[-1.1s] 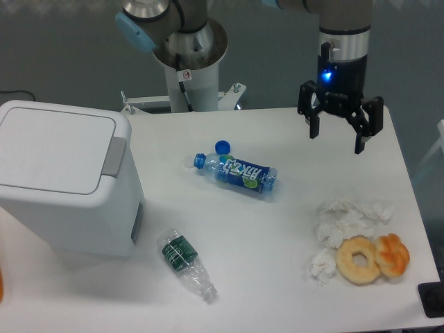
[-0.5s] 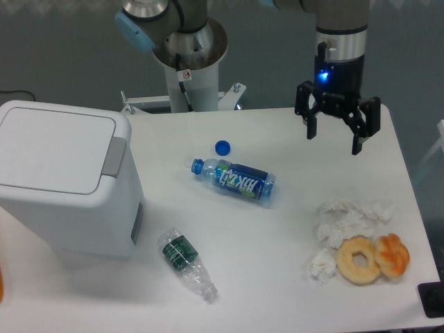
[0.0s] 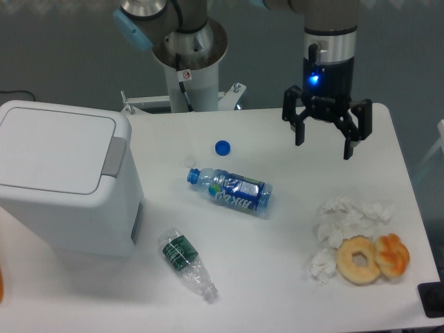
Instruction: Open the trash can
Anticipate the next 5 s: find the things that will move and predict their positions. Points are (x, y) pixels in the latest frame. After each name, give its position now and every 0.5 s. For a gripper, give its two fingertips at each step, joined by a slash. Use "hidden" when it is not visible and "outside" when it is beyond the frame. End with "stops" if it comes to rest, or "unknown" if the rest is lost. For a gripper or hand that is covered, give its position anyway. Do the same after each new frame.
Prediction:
blue plastic bottle: (232, 189) (228, 199) (231, 191) (233, 184) (235, 178) (235, 177) (234, 182) (231, 190) (229, 196) (230, 192) (233, 184)
gripper: (345, 157)/(300, 145) (332, 159)/(282, 150) (313, 146)/(259, 145) (266, 156)/(210, 155) (231, 159)/(179, 159) (192, 164)/(144, 161) (169, 166)/(121, 162) (165, 168)/(118, 163) (169, 168)/(122, 165) stops

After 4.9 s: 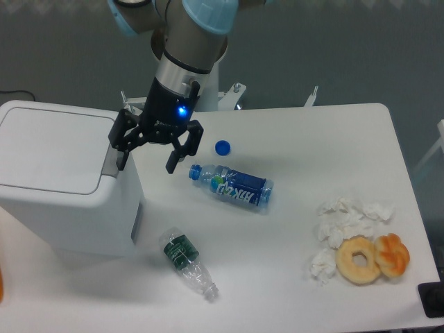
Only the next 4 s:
white trash can lid: (53, 150) (53, 150) (53, 150) (52, 149) (46, 143) (26, 135) (7, 127) (3, 125) (3, 125)
gripper: (167, 170)/(121, 167) (167, 171)/(122, 168) (168, 171)/(122, 168) (168, 171)/(122, 168) (167, 171)/(122, 168) (169, 171)/(124, 168) (197, 168)/(147, 163) (242, 169)/(190, 155) (281, 174)/(233, 161)

